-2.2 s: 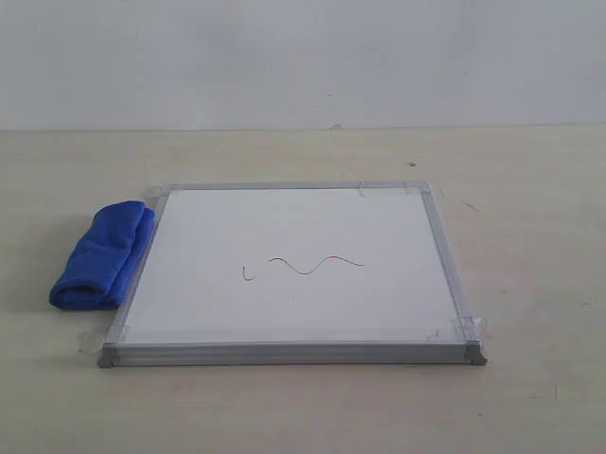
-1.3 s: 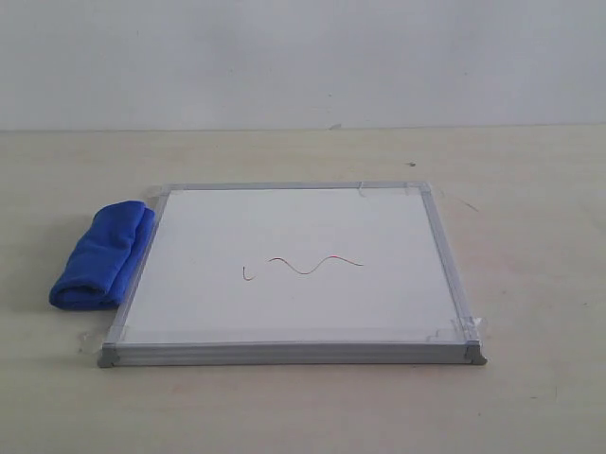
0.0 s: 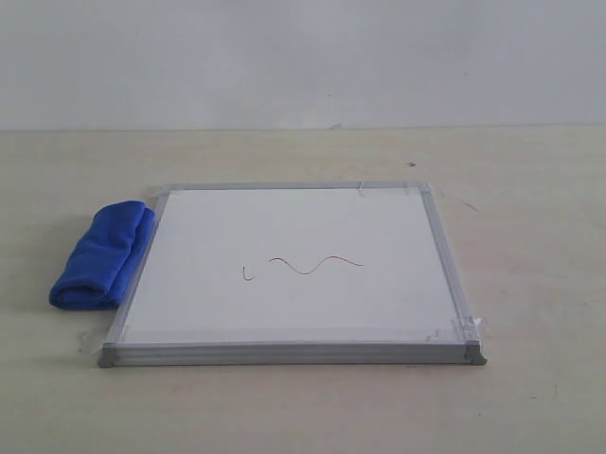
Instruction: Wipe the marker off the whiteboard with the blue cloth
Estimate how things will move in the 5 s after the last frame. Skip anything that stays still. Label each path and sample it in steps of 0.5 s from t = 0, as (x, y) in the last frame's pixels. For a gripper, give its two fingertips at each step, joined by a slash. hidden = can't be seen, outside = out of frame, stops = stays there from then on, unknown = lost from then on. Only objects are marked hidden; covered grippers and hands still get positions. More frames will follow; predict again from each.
blue cloth: (103, 256) (103, 256) (103, 256) (103, 256) (100, 249) (112, 239) (186, 229) (228, 234) (265, 255) (289, 268) (294, 270)
robot's left gripper: outside outside outside/(46, 156) (61, 241)/(130, 245) (82, 259)/(128, 261) (90, 211)/(106, 213) (189, 207)/(202, 213) (233, 238)/(245, 244) (295, 284)/(305, 294) (203, 241)/(216, 244) (276, 267)/(288, 274)

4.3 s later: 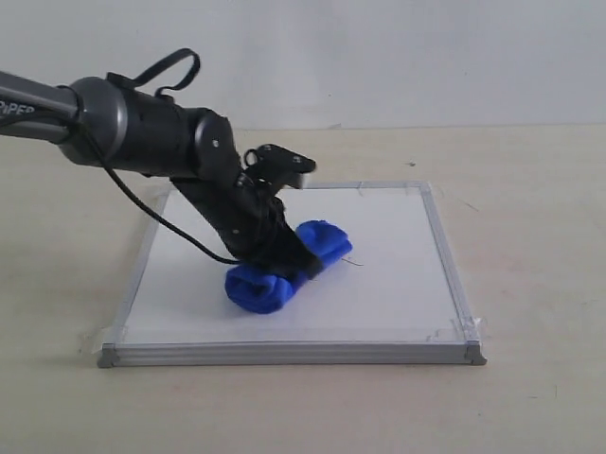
blue cloth: (287, 268) (292, 270) (296, 271) (226, 255) (274, 271) (293, 273) (276, 261) (258, 250) (287, 255) (338, 273) (320, 273)
robot's left gripper: (277, 267)/(288, 274) (211, 243)/(223, 247) (293, 273)/(305, 281) (237, 260)/(252, 263) (207, 270)/(221, 276) (266, 272)/(281, 276) (256, 266)/(270, 271) (298, 262)/(311, 268) (314, 259)/(328, 263) (289, 257)/(303, 261) (287, 262)/(300, 268)

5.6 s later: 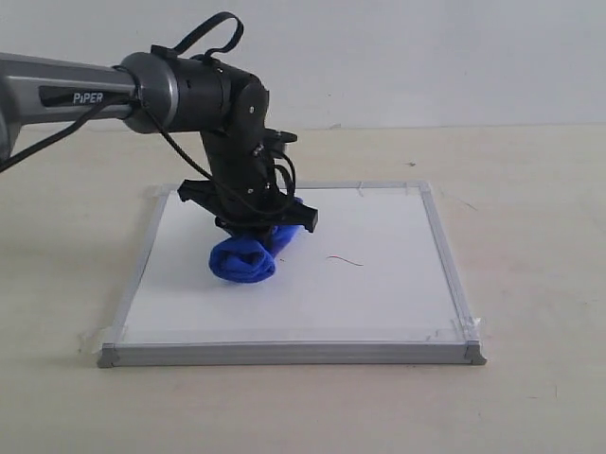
blue cloth: (255, 242) (324, 255) (381, 288) (250, 245) (284, 256) (307, 259) (365, 246) (433, 230) (486, 216) (481, 221) (478, 231)
robot's left gripper: (255, 248)/(269, 252) (331, 262)/(344, 268) (386, 297)/(400, 305) (253, 252)/(266, 259) (276, 262)/(289, 268) (289, 259)/(302, 264) (428, 248)/(444, 247) (474, 223)/(489, 216) (491, 222)/(506, 215) (483, 226)/(498, 219) (481, 237)/(496, 230)

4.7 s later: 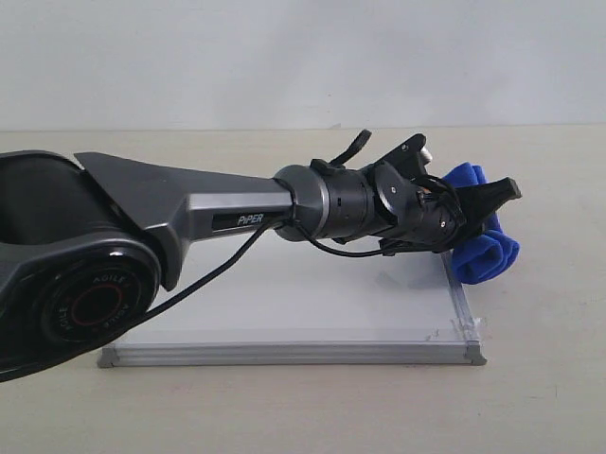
blue cloth: (478, 225) (477, 236) (482, 240) (486, 245) stops
robot's left gripper: (481, 231)/(496, 224) (481, 243)/(495, 236) (466, 249)/(519, 223) (468, 240)/(509, 226) (403, 225)/(407, 225) (303, 285)/(308, 286) (207, 339)/(211, 340) (120, 222)/(124, 224) outside outside outside

